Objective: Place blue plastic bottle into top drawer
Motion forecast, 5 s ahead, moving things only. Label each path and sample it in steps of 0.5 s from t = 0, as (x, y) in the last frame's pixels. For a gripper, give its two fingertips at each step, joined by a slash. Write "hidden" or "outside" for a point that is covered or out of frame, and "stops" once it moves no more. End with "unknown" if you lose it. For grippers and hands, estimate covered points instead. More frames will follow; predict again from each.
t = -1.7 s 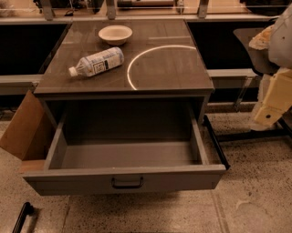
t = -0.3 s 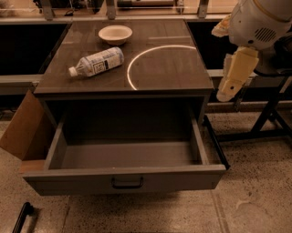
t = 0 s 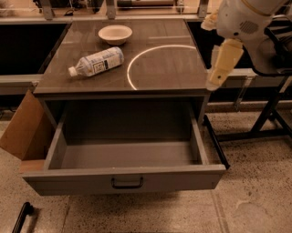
robot gripper with yellow fingers: (211, 87)/(211, 76) (189, 75)/(189, 64) (175, 70)/(176, 59) (164, 69)/(164, 57) (147, 71)/(147, 58) (129, 72)/(130, 58) (121, 73)/(121, 59) (115, 74)/(115, 59) (110, 75)/(109, 60) (107, 76)/(106, 60) (104, 78)/(102, 61)

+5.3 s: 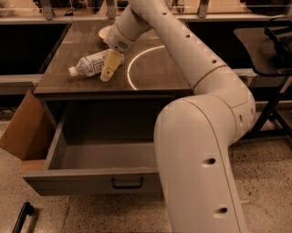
clear plastic bottle with blue and white label: (98, 62) (95, 65) (93, 66) (89, 67) (87, 69) (88, 70) (86, 71) (91, 75) (93, 85) (94, 100) (96, 101)
robot gripper with yellow fingers: (104, 79)/(101, 61) (99, 76)/(98, 60) (98, 73)/(96, 60) (94, 73)/(93, 60) (93, 74)/(92, 61) (93, 76)/(92, 63) (92, 76)/(91, 64) (96, 82)/(95, 70) (96, 93)/(96, 81) (98, 108)/(98, 95) (100, 109)/(100, 96)

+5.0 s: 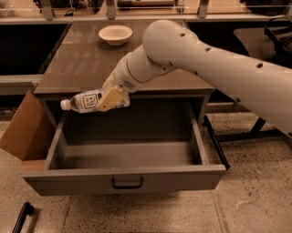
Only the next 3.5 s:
clear plastic bottle with blue and white label: (96, 101) (104, 111) (112, 121) (118, 129) (121, 134) (124, 137) (127, 134) (132, 133)
robot gripper with yellow fingers: (100, 109)/(100, 96) (107, 119)/(107, 107) (114, 129)/(114, 117) (119, 138)/(120, 126) (122, 142)/(122, 131) (124, 144)/(125, 133) (127, 141)/(127, 131) (129, 147)/(131, 130)

